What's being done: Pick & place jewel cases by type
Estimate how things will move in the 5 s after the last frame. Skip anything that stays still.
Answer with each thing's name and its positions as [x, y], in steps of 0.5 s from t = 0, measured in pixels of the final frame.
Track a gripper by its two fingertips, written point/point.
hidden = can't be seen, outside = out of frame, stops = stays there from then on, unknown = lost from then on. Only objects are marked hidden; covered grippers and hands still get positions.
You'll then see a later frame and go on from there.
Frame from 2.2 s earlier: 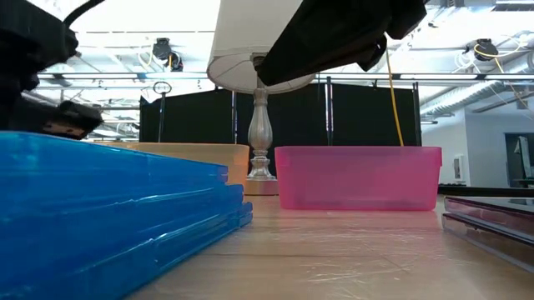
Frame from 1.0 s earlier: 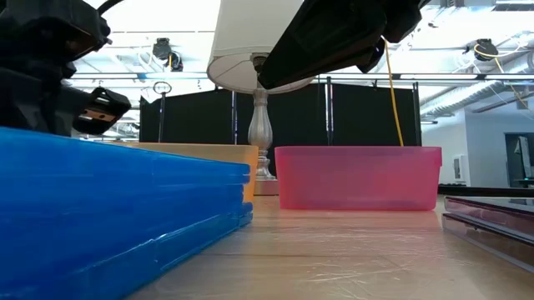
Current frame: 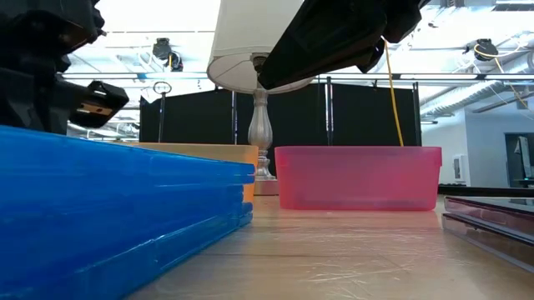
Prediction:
blue translucent disc case: [107, 167] [117, 167] [118, 167] [127, 166] [138, 165] stops
blue translucent disc case: [98, 218] [108, 218] [108, 218] [113, 219] [118, 220] stops
left gripper: [55, 162]/[65, 162] [70, 160]/[80, 160] [73, 159]/[83, 159] [79, 149]/[89, 148] [87, 137]/[95, 136] outside outside outside outside outside outside
right gripper: [259, 77]/[266, 88] [259, 77]/[266, 88] [259, 77]/[266, 88] [258, 76]/[266, 88] [258, 76]/[265, 88] [312, 22]/[323, 42] [343, 31]/[359, 68] [357, 84]/[383, 142] [329, 104]/[355, 160] [299, 128]/[324, 177] [288, 143]/[314, 192]

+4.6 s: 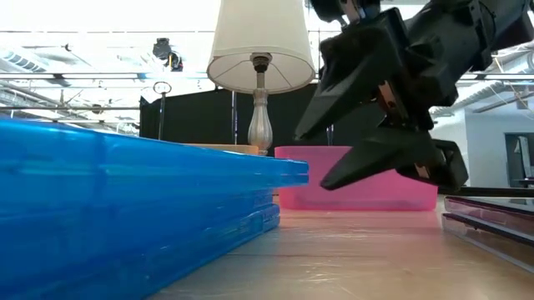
blue translucent disc case: [138, 165] [138, 165] [138, 157] [135, 149] [133, 142] [125, 150] [119, 64] [129, 21] [182, 78] [189, 137] [183, 140]
right gripper: [296, 137]/[322, 185] [285, 144]/[312, 194] [282, 142]/[308, 193] [264, 137]/[288, 197] [254, 133]/[273, 191] [243, 115]/[260, 154] [242, 41]/[255, 53] outside [219, 20]/[224, 27] [214, 88]/[219, 92] [211, 96]/[216, 100]

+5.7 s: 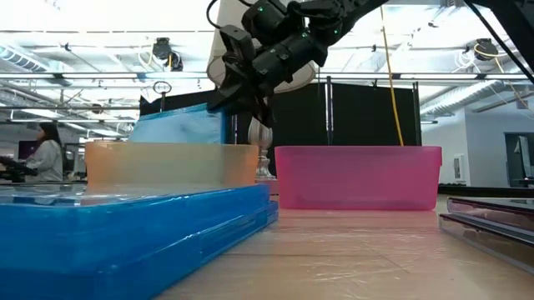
blue translucent disc case: [175, 146] [178, 150] [181, 155] [178, 156] [176, 165] [174, 173] stops
right gripper: [207, 107]/[212, 112] [211, 115]/[216, 119] [217, 126]/[225, 129] [209, 118]/[229, 126] outside outside outside [374, 77]/[378, 81] outside outside outside

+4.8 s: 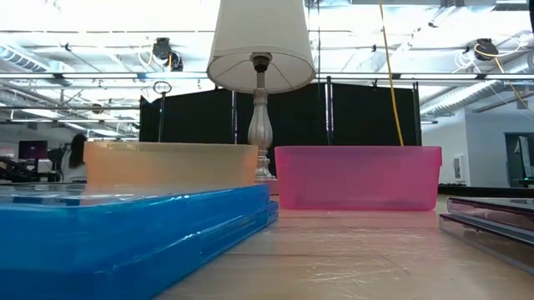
clear and black CD jewel case: [506, 214] [506, 214] [506, 214] [506, 214] [506, 214] [506, 214] [506, 214] [518, 212] [525, 212] stops

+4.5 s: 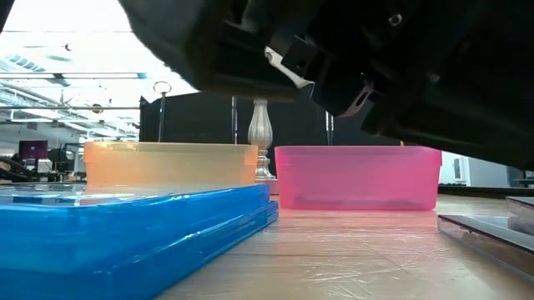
clear and black CD jewel case: [529, 212] [528, 212] [527, 197] [522, 203] [516, 209] [520, 213] [531, 216] [531, 221] [532, 223] hidden hidden

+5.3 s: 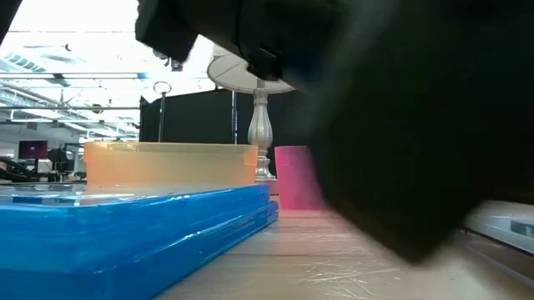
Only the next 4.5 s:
clear and black CD jewel case: hidden hidden [511, 2] [445, 7] [378, 55] [349, 108] [345, 136] [355, 156] [364, 190] [367, 198]
clear and black CD jewel case: [501, 239] [496, 240] [491, 241] stops
pink plastic bin: [358, 178] [358, 178] [358, 178] [358, 178] [358, 178] [358, 178] [364, 178] [374, 178] stops
left gripper: outside outside outside [159, 21]/[160, 29] [155, 30]/[156, 38] [152, 39]/[153, 46] [150, 42]/[151, 48] [149, 43]/[150, 50] [140, 38]/[141, 45] [139, 36]/[140, 43]
right gripper: outside outside outside [446, 4]/[430, 8] [416, 41]/[401, 36] [375, 85]/[359, 80] [369, 112]/[348, 112] [380, 135]/[355, 137] [374, 157]/[350, 156] [366, 87]/[358, 79]

